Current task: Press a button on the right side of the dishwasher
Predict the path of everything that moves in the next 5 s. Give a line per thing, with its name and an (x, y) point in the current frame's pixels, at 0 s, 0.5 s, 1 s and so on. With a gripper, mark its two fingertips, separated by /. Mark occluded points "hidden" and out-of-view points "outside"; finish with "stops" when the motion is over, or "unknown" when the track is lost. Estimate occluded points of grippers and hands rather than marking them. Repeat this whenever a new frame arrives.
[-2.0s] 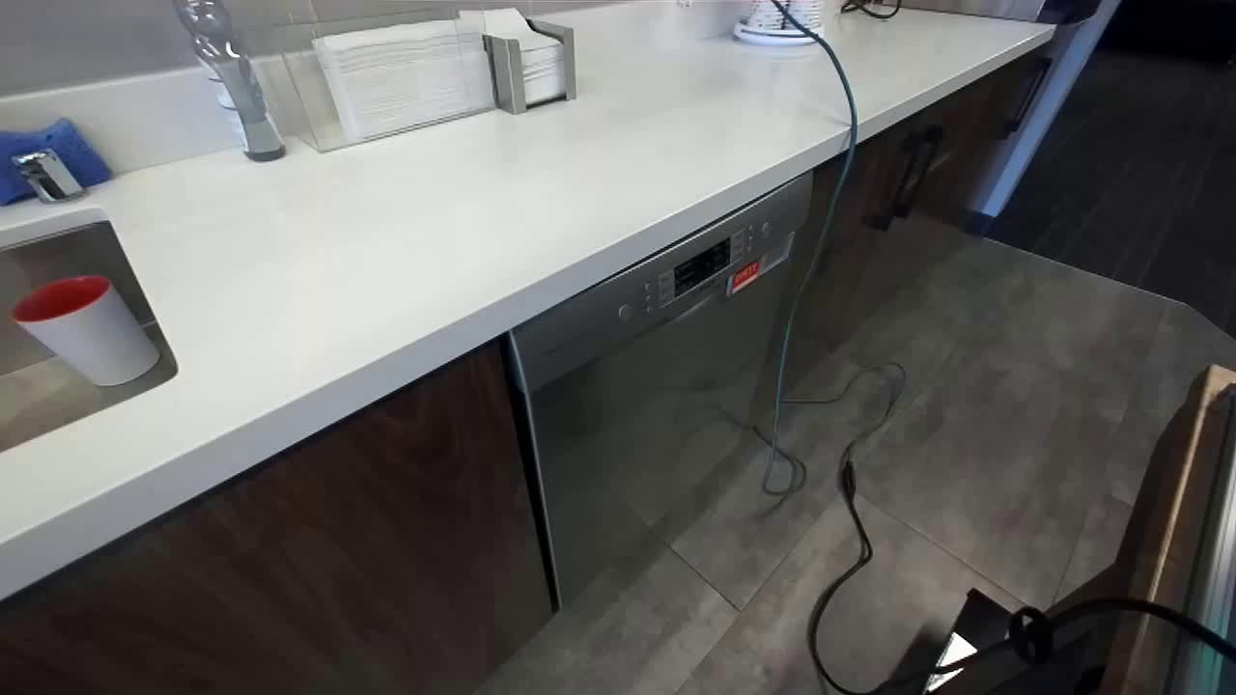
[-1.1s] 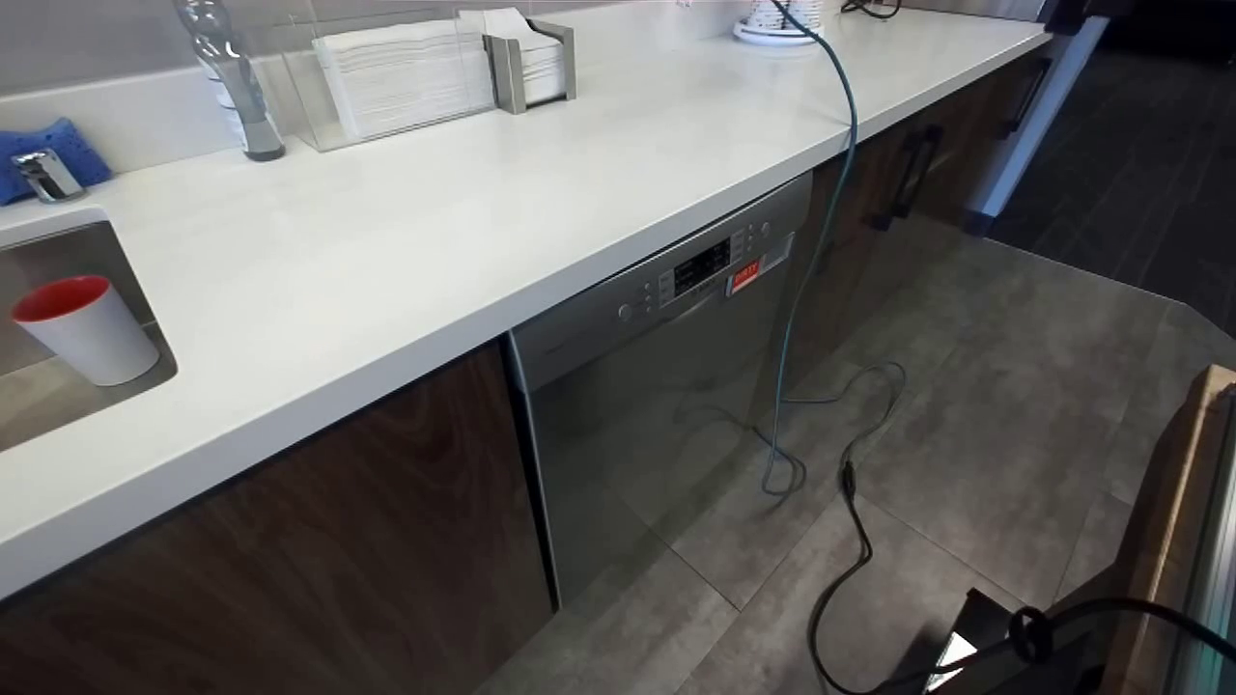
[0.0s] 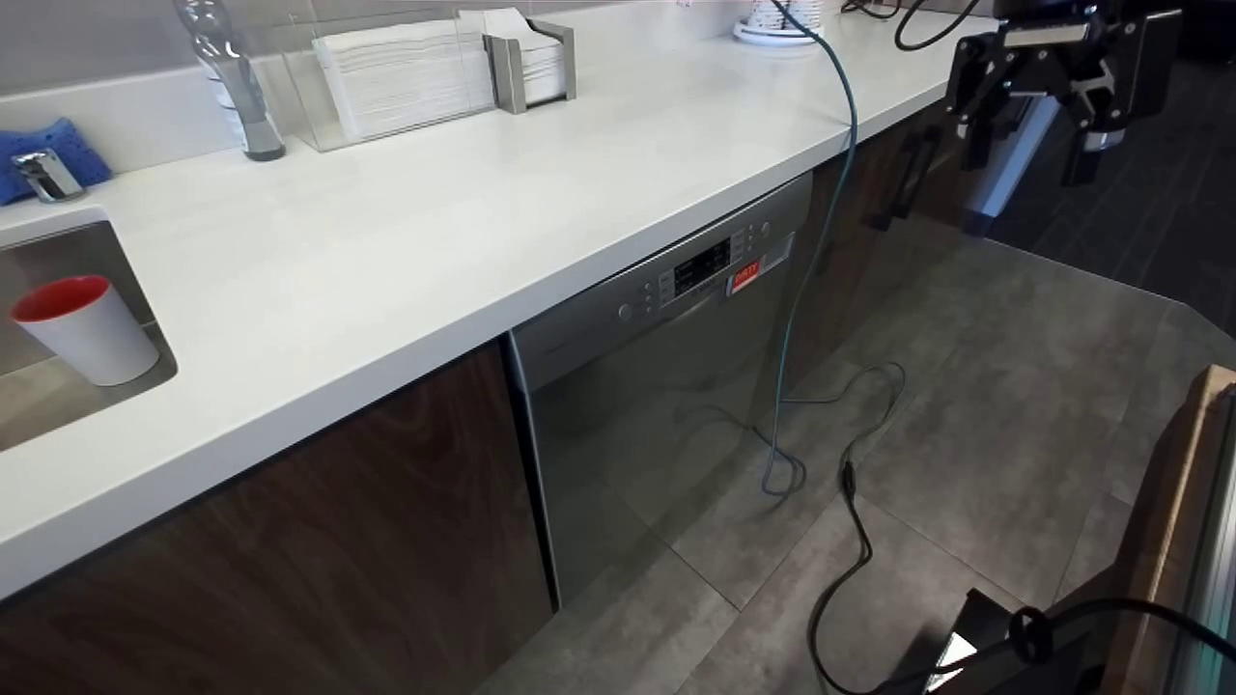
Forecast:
gripper: (975, 167)/(1067, 183) (967, 177)/(1060, 193) (920, 204)/(1019, 223) (880, 230)/(968, 257) (844, 234)/(915, 272) (836, 243)/(904, 280) (825, 244)/(891, 284) (810, 249)/(859, 287) (796, 255)/(811, 270) (787, 259)/(788, 260) (779, 271)/(779, 271)

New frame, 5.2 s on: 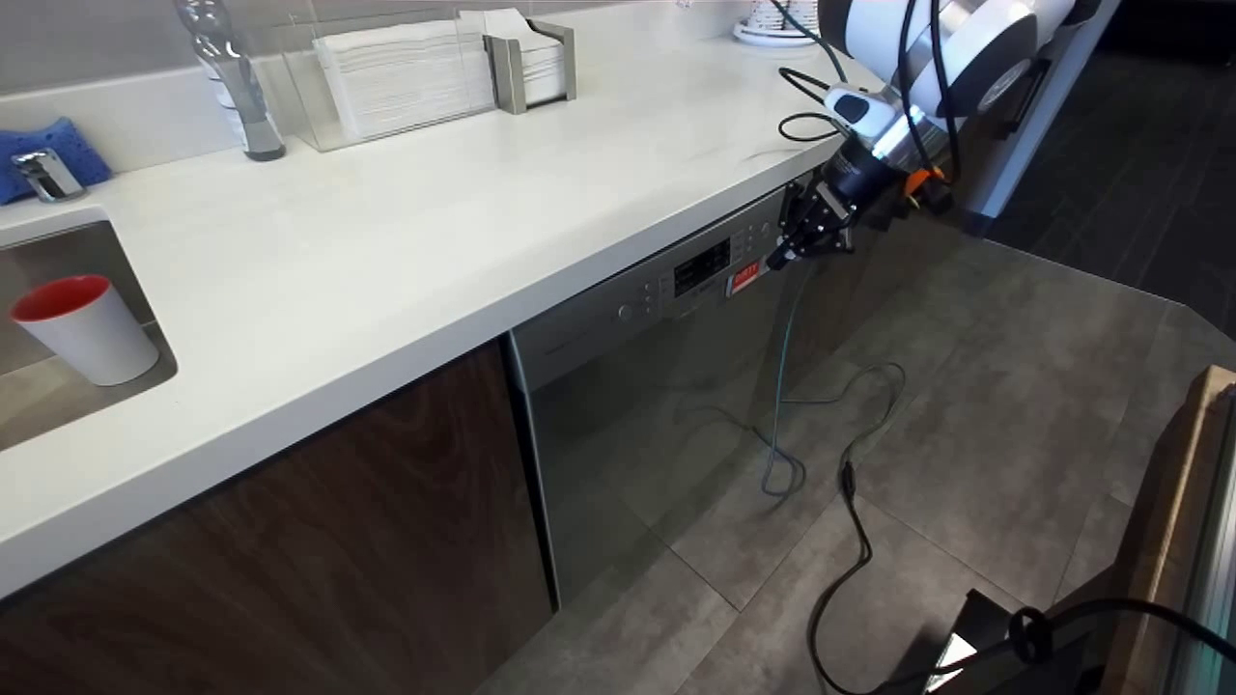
gripper: (774, 267)/(774, 267) (762, 263)/(762, 263) (755, 261)/(755, 261) (749, 262)/(749, 263) (744, 262)/(745, 263) (744, 262)/(744, 263) (744, 261)/(744, 262) (745, 258)/(745, 258) (751, 262)/(751, 262) (776, 266)/(779, 277) (794, 265)/(814, 300)

